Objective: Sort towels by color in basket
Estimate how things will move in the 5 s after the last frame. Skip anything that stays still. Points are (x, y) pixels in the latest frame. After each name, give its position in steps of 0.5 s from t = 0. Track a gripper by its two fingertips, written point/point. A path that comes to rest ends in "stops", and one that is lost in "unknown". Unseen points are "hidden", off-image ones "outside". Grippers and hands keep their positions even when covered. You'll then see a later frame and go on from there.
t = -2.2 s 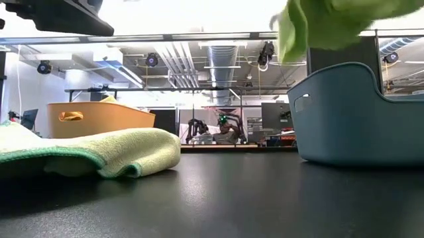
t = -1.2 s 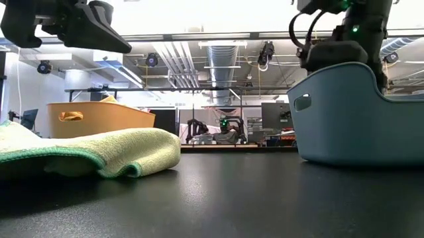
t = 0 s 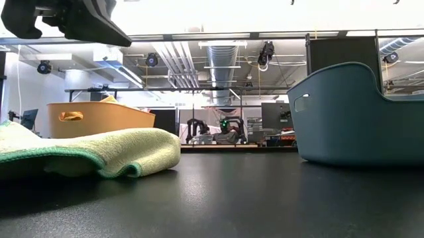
pale green towel with green trim: hidden (409, 140) (376, 89) (365, 54) (401, 89) (405, 104) hidden hidden hidden hidden hidden
left gripper: (131, 44)/(128, 41) (133, 38)/(131, 35) (131, 34)/(129, 34) (125, 33)/(122, 37) (121, 34)/(118, 39) (122, 32)/(119, 37) stops
right gripper: outside outside outside outside outside outside outside (392, 89)/(410, 82) (415, 83)/(421, 83) (405, 127)/(410, 128) (410, 94)/(416, 93)

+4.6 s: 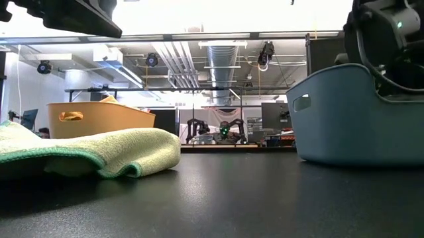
lime green towel: hidden hidden hidden hidden hidden (346, 37) (396, 116) (404, 101) stops
pale green towel with green trim: (86, 153) (86, 153) (86, 153) (86, 153) (86, 153) (86, 153) (86, 153) (86, 153) (111, 158) (136, 163) (144, 165)
left gripper: (121, 33)/(119, 34) (121, 34)/(119, 35) (123, 29)/(120, 29) (124, 26)/(121, 24) (125, 25)/(122, 24) (125, 25)/(122, 27) (121, 37)/(117, 42) (106, 33)/(88, 59) (150, 72)/(138, 88) (194, 111)/(189, 118) (199, 102)/(196, 103)
right gripper: (401, 139)/(407, 139) (413, 83)/(419, 81) outside outside outside (352, 27)/(357, 29) (399, 127)/(405, 127) (408, 99)/(413, 98) (347, 70)/(354, 77) (287, 41)/(295, 55) (228, 64)/(241, 77)

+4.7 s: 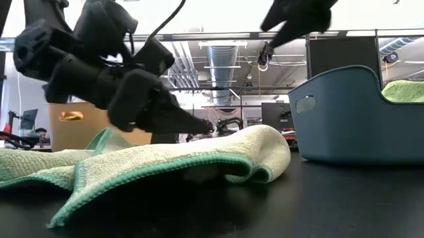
pale green towel with green trim: (146, 165) (143, 165) (141, 165) (163, 160) (279, 87) (365, 72) (366, 93) (385, 114) (386, 102) (384, 109) (377, 119)
blue plastic basket: (359, 119) (358, 119) (357, 119) (357, 119) (357, 119) (355, 120) (350, 123) (353, 125) (358, 124) (358, 125) (356, 128)
left gripper: (212, 126)/(209, 130) (190, 85)/(187, 86) (169, 44)/(165, 42) (164, 34)/(160, 33) (159, 43)/(157, 45) (160, 44)/(157, 46) (161, 42)/(158, 44) (160, 44)/(157, 46) (159, 45)/(157, 47) (158, 48)/(156, 50) (153, 41)/(149, 40)
right gripper: (262, 29)/(272, 47) (205, 87)/(221, 98) (147, 146)/(170, 149) (178, 154)/(189, 155) (269, 52)/(274, 54) (332, 52)/(337, 54) (302, 88)/(307, 91) (354, 128)/(361, 129) (363, 93)/(373, 93) (402, 93)/(409, 93) (358, 133)/(364, 133)

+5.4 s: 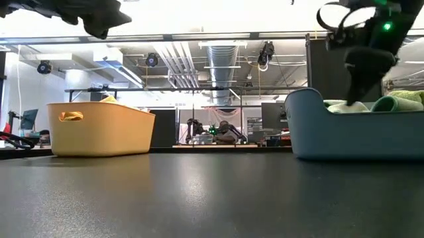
left gripper: (131, 20)/(121, 5) (133, 28)/(125, 15) (135, 37)/(130, 26) (127, 42)/(121, 31) (111, 50)/(101, 39) (106, 60)/(98, 49) (102, 55)/(99, 52) (100, 58)/(97, 55) stops
right gripper: (347, 105)/(351, 105) (319, 82)/(322, 84) (292, 58)/(294, 63) (285, 44)/(287, 47) (310, 49)/(313, 47) (328, 50)/(331, 47) (330, 47)/(333, 44) (330, 52)/(332, 50) (329, 60)/(332, 58) stops

